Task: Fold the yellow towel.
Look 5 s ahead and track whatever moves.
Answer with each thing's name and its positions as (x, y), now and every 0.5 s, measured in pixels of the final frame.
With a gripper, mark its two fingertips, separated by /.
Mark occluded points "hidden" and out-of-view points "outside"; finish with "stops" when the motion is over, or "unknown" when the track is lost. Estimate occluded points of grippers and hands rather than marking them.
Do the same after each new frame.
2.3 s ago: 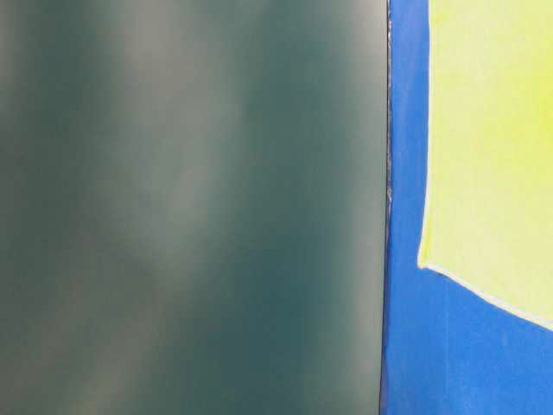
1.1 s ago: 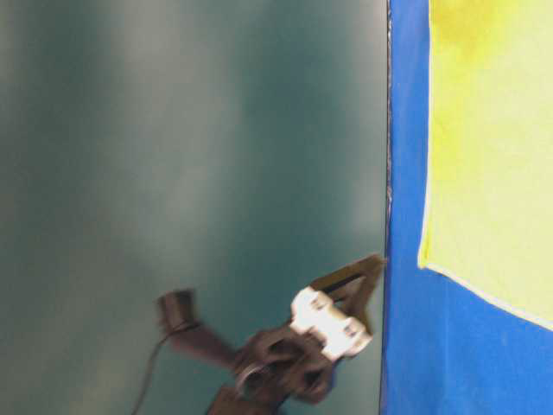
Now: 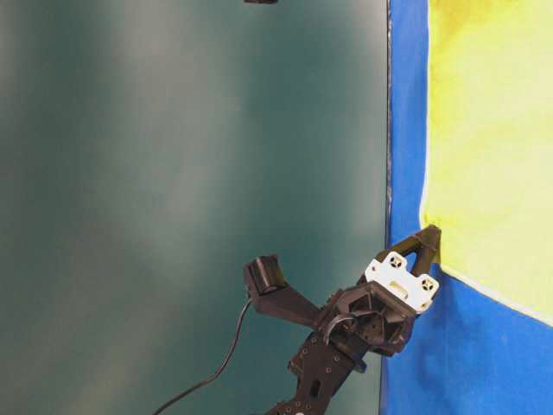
yellow towel: (491, 154) (478, 150) (480, 151) (515, 168) (519, 171) (519, 171) (519, 171) (519, 171) (519, 171) (499, 170) (464, 168)
left gripper: (440, 229)/(435, 226) (412, 247)/(407, 243) (422, 257)/(417, 251) (516, 283)/(510, 276) (551, 292)/(545, 283) (511, 289)/(494, 280) (470, 286)/(442, 276) (490, 280)/(473, 272) (514, 275)/(508, 269) (475, 277)/(469, 269) (410, 281)/(404, 273)

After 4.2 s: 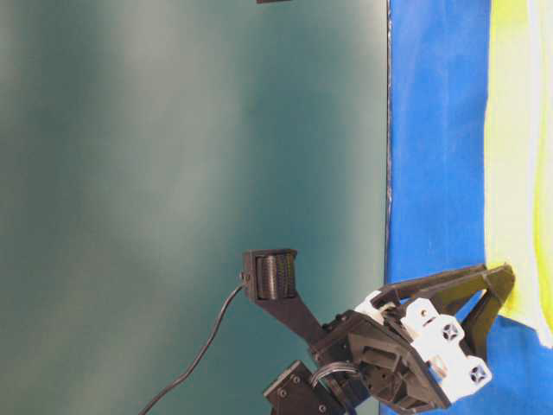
yellow towel: (519, 171) (485, 169) (450, 167) (428, 139) (412, 95) (396, 51) hidden hidden (480, 97) (480, 98) (488, 118)
left gripper: (514, 274)/(508, 267) (449, 278)/(443, 271) (384, 283)/(378, 274) (350, 222)/(343, 215) (335, 120)/(328, 117) (321, 19)/(312, 18) outside outside (551, 73)/(551, 67) (551, 77)/(551, 71) (551, 152)/(510, 152)
right gripper: outside outside outside outside outside (292, 85)/(289, 82) outside outside (365, 160)/(366, 156) (365, 161)/(367, 156) (372, 156)/(376, 150)

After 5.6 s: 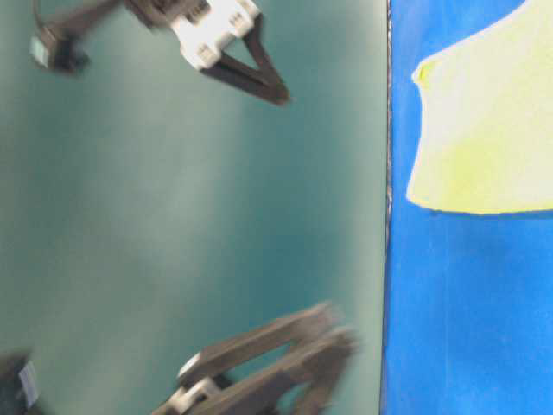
yellow towel: (490, 123) (490, 123) (490, 123) (490, 123) (491, 122) (492, 121) (487, 121) (479, 123) (482, 115) (494, 108) (511, 105)
left gripper: (356, 337)/(334, 310) (266, 390)/(253, 380) (255, 365)/(245, 360) (324, 282)/(315, 277) (407, 214)/(401, 209) (437, 189)/(432, 183) (429, 179)/(425, 175) (405, 190)/(400, 185) (421, 186)/(415, 179) (468, 181)/(461, 173) (531, 179)/(522, 169)
right gripper: (284, 104)/(289, 99) outside outside (332, 44)/(338, 38) (409, 78)/(413, 71) (438, 86)/(441, 79) (430, 85)/(433, 79) (402, 84)/(405, 78) (413, 54)/(418, 47) (454, 26)/(459, 21) (510, 4)/(514, 4)

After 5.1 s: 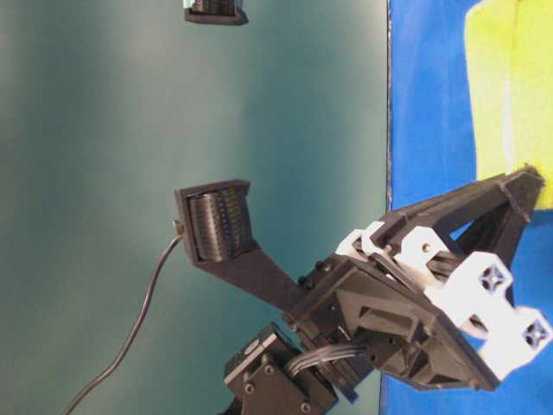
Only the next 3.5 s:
left gripper: (543, 179)/(534, 169) (551, 200)/(549, 187) (451, 261)/(426, 238) outside outside outside outside outside

